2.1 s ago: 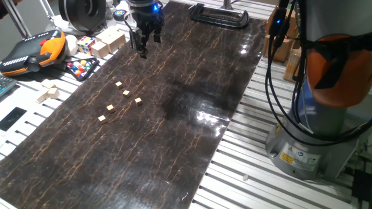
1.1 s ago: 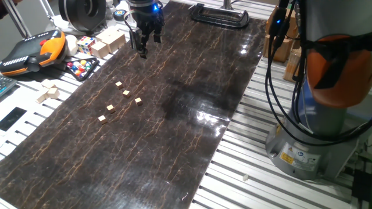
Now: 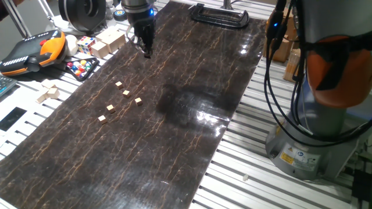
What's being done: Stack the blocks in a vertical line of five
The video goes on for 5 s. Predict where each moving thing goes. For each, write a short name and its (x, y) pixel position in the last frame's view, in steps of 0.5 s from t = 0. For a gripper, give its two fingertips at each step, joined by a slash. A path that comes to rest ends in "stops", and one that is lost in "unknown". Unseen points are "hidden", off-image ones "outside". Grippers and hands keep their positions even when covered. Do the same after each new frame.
gripper: (148, 57)/(148, 56) (144, 66)/(144, 66) (143, 74)/(143, 74) (142, 77)/(142, 77) (140, 81)/(140, 81) (139, 87)/(139, 87) (139, 90)/(139, 90) (137, 93)/(137, 93) (134, 97)/(141, 93) (134, 100)/(142, 95) (135, 101)/(142, 96)

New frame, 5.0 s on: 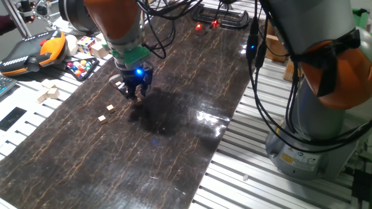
small wooden cube: (138, 102) (138, 102) (138, 102) (138, 102) (138, 102) (138, 102) (138, 102) (138, 101) (139, 98) (138, 96) (136, 94)

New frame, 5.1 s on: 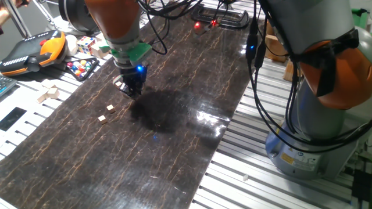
small wooden cube: (136, 94) (134, 94) (134, 94) (134, 93) (133, 92) (130, 91) (127, 91) stops
gripper: (135, 97)/(137, 94) (132, 97)/(135, 94) (131, 97)/(134, 93) (131, 97)/(134, 94) (131, 97)/(134, 93) (126, 93)/(129, 90) stops

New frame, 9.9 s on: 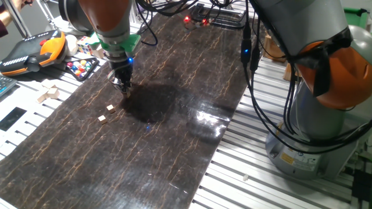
gripper: (124, 92)/(127, 87) (124, 92)/(127, 87) (124, 92)/(126, 87) (124, 92)/(126, 87) (124, 92)/(126, 87) (123, 93)/(127, 86) (122, 91)/(127, 83) (119, 90)/(124, 83) (114, 94)/(120, 87) (112, 93)/(118, 86) (111, 91)/(118, 84)

